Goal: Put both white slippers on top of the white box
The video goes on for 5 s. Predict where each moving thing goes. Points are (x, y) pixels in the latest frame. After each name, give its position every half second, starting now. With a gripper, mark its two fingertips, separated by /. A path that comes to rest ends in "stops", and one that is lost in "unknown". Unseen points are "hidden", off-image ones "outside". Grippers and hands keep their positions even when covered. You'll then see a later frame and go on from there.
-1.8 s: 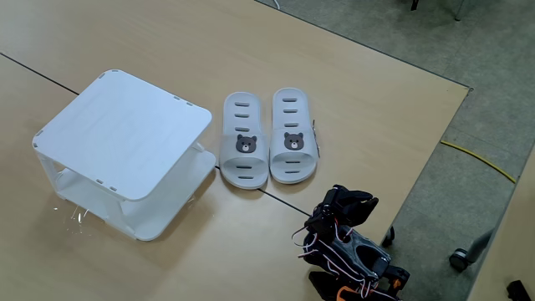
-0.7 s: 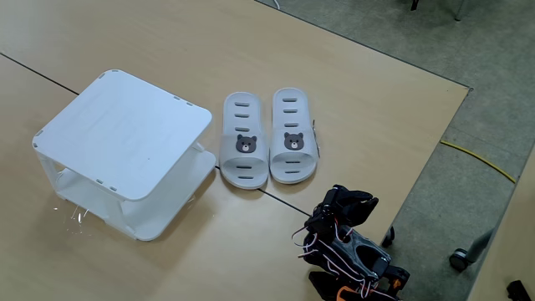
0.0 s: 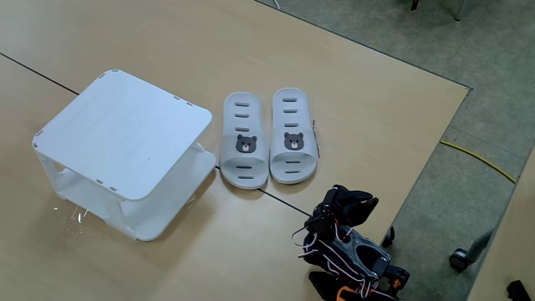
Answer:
white slipper with bear face: (244, 140) (244, 140) (244, 140) (244, 140) (244, 140) (244, 140) (244, 139) (243, 136) (241, 112) (241, 84) (236, 70)
black robot gripper: (373, 196)/(378, 200) (318, 191)/(321, 195) (263, 187)/(263, 191) (237, 181)/(236, 186) (250, 168)/(248, 175) (252, 155)/(248, 167) (247, 144)/(244, 160) (241, 132)/(241, 149) (239, 105)/(240, 122) (241, 77)/(242, 92) (239, 65)/(240, 80)

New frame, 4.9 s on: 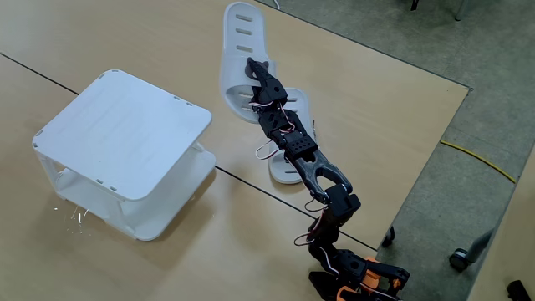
white slipper with bear face: (247, 64) (193, 95) (139, 126) (105, 147) (103, 152) stops
black robot gripper: (249, 59)/(249, 74) (199, 89)/(201, 104) (148, 120)/(153, 134) (117, 137)/(124, 153) (115, 136)/(122, 158) (115, 135)/(122, 162) (120, 130)/(131, 162) (153, 139)/(156, 166) (199, 142)/(199, 158) (244, 145)/(242, 150) (264, 148)/(260, 153)

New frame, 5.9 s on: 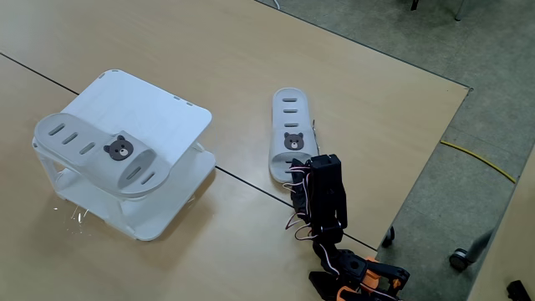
white slipper with bear face: (293, 136) (292, 136) (292, 136) (292, 131) (294, 100) (283, 71) (221, 69) (161, 96) (144, 106) (143, 111) (144, 113)
black robot gripper: (299, 152)/(293, 160) (297, 141)/(292, 152) (294, 130)/(291, 144) (293, 117)/(291, 132) (297, 83)/(293, 96) (287, 55)/(284, 69) (226, 54)/(227, 69) (167, 80)/(172, 97) (147, 90)/(153, 109) (145, 96)/(152, 119) (156, 100)/(162, 125)

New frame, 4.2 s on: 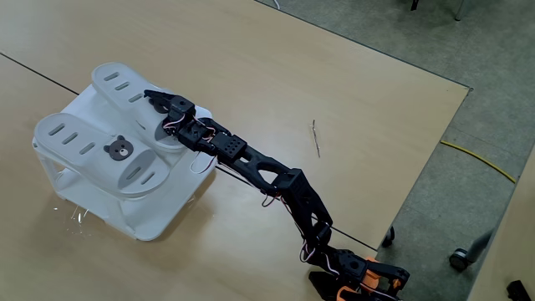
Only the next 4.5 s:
black robot gripper: (145, 91)/(151, 111) (145, 99)/(153, 124) (164, 101)/(169, 127) (185, 96)/(185, 116) (241, 96)/(235, 100) (321, 139)/(313, 139) (350, 171)/(350, 172) (373, 196)/(379, 199) stops

